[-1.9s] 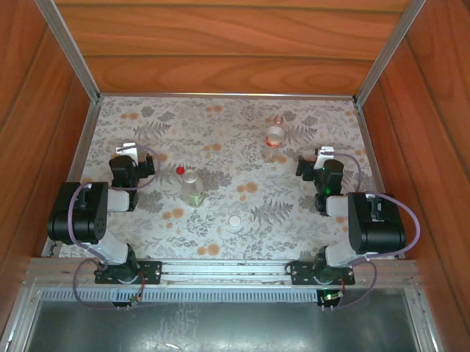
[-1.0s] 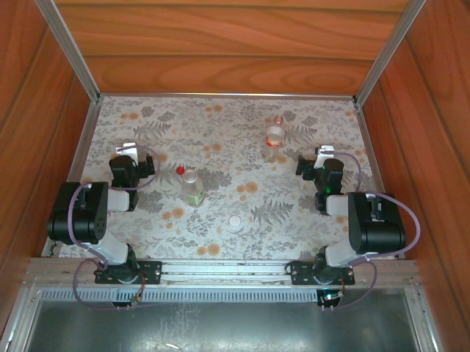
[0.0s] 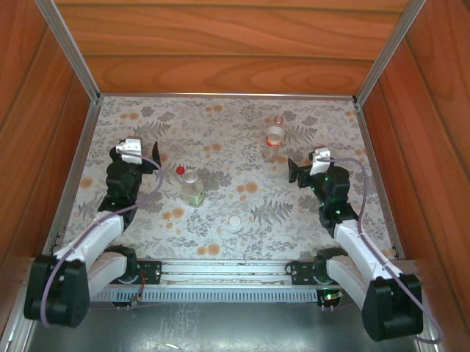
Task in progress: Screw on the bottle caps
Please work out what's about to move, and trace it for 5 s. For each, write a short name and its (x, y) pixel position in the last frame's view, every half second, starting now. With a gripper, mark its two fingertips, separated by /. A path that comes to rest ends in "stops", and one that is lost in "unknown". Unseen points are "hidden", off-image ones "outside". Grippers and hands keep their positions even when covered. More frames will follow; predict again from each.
clear bottle with green label: (192, 190) (192, 190) (192, 190) (192, 190) (192, 190) (198, 188) (211, 184) (224, 179) stops
robot's left gripper: (126, 140)/(155, 143) (145, 146)/(176, 156) (177, 161)/(203, 177) (176, 171)/(201, 185) (184, 175)/(207, 189) (190, 180)/(205, 189) (201, 172)/(213, 183) (225, 170)/(232, 183) (224, 166)/(234, 187) (215, 174)/(225, 197) (208, 177)/(219, 199)
robot's right gripper: (289, 160)/(314, 154) (250, 178)/(271, 162) (233, 187)/(250, 167) (231, 187)/(248, 166) (229, 186)/(245, 165) (229, 185)/(245, 165) (235, 186)/(255, 170) (244, 197)/(264, 183) (244, 197)/(265, 185) (229, 220)/(247, 204) (227, 226)/(240, 214)

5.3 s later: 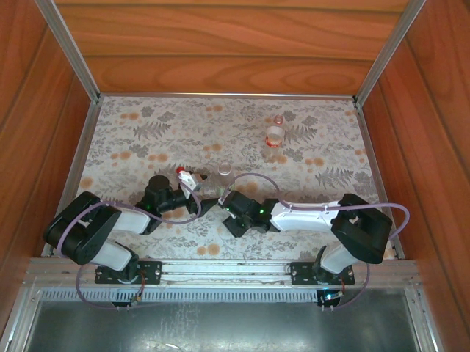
clear bottle with green label: (225, 182) (225, 182) (225, 182) (225, 181) (225, 179) (225, 178) (225, 178) (225, 180) (230, 186) stops
white bottle cap: hidden hidden hidden hidden hidden hidden hidden (242, 188) (235, 173) (233, 174) (231, 175)
robot's left gripper: (208, 177)/(219, 199) (208, 177)/(219, 199) (209, 174)/(221, 196) (210, 172)/(222, 194) (214, 167)/(226, 188) (220, 167)/(231, 188) (226, 171)/(233, 185) (227, 173)/(233, 186) (231, 179)/(236, 192) (234, 181)/(237, 195) (235, 183)/(238, 197)
robot's right gripper: (227, 226)/(239, 215) (229, 225)/(239, 216) (231, 225)/(240, 217) (232, 225)/(239, 218) (236, 220)/(244, 213) (240, 218)/(248, 211) (242, 217)/(250, 211) (240, 196)/(249, 189) (233, 178)/(242, 170) (232, 177)/(241, 169) (231, 176)/(239, 168)

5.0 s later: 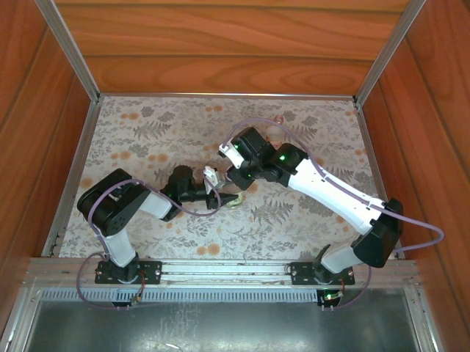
robot's right gripper: (230, 176)/(239, 167) (230, 176)/(239, 168) (230, 176)/(238, 168) (230, 178)/(240, 169) (229, 181)/(246, 167) (229, 168)/(244, 158) (231, 170)/(240, 165) (234, 171)/(239, 169) (237, 178)/(246, 174) (230, 167)/(237, 164) (238, 182)/(242, 180)

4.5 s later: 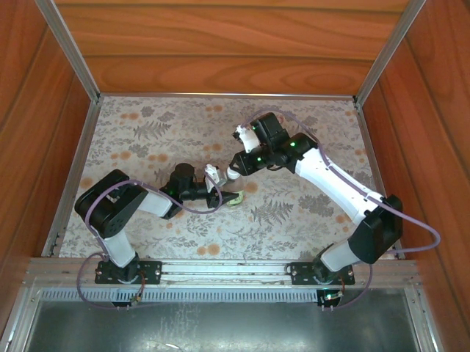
robot's right gripper: (230, 167)/(237, 164) (238, 181)/(242, 180) (232, 165)/(240, 163) (237, 171)/(239, 170) (232, 179)/(245, 168) (232, 180)/(233, 159) (229, 183)/(227, 168) (228, 181)/(227, 169) (228, 180)/(227, 171) (226, 174)/(230, 165) (230, 167)/(240, 163)

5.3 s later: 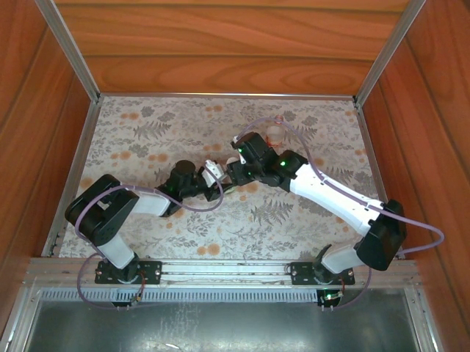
clear bottle with green label: (227, 177) (224, 182) (222, 186) (221, 187) (220, 186) (219, 184) (222, 188) (225, 193) (224, 193) (220, 188) (223, 188)
white bottle cap: (232, 163) (231, 172) (232, 179) (232, 179) (232, 178) (235, 175) (234, 178) (232, 182) (232, 182) (231, 179) (230, 175)
robot's left gripper: (228, 171)/(234, 184) (226, 176)/(231, 189) (228, 181)/(231, 196) (228, 182)/(231, 197) (227, 179)/(231, 193) (224, 172)/(229, 186) (226, 177)/(230, 191) (229, 187)/(231, 201) (228, 188)/(230, 203) (223, 178)/(227, 192) (223, 178)/(227, 192)
robot's right gripper: (228, 173)/(246, 166) (236, 189)/(244, 167) (233, 187)/(232, 168) (234, 188)/(233, 175) (233, 185)/(233, 174) (237, 183)/(243, 179) (238, 194)/(247, 176) (231, 193)/(232, 176) (230, 190)/(230, 180) (225, 178)/(231, 172) (231, 176)/(245, 166)

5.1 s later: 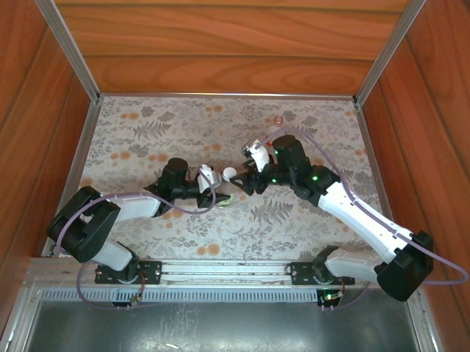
clear bottle with green label: (225, 189) (231, 194) (231, 195) (227, 182) (224, 176) (227, 174) (231, 161) (220, 140) (215, 136) stops
white bottle cap: (229, 174) (231, 175) (231, 176) (231, 166) hidden hidden (228, 143) (222, 122) hidden hidden hidden
robot's left gripper: (227, 183)/(229, 196) (234, 188)/(233, 202) (234, 189)/(233, 203) (228, 174)/(233, 188) (222, 166)/(230, 178) (220, 163)/(232, 182) (210, 174)/(224, 197) (203, 175)/(219, 197) (202, 175)/(218, 196) (202, 174)/(218, 195) (222, 160)/(236, 181)
robot's right gripper: (231, 180)/(243, 167) (225, 187)/(226, 174) (225, 184)/(225, 174) (222, 172)/(228, 163) (218, 159)/(229, 154) (220, 160)/(230, 155) (229, 144)/(239, 140) (210, 122)/(219, 118) (206, 116)/(215, 112) (203, 116)/(223, 109) (226, 126)/(251, 115)

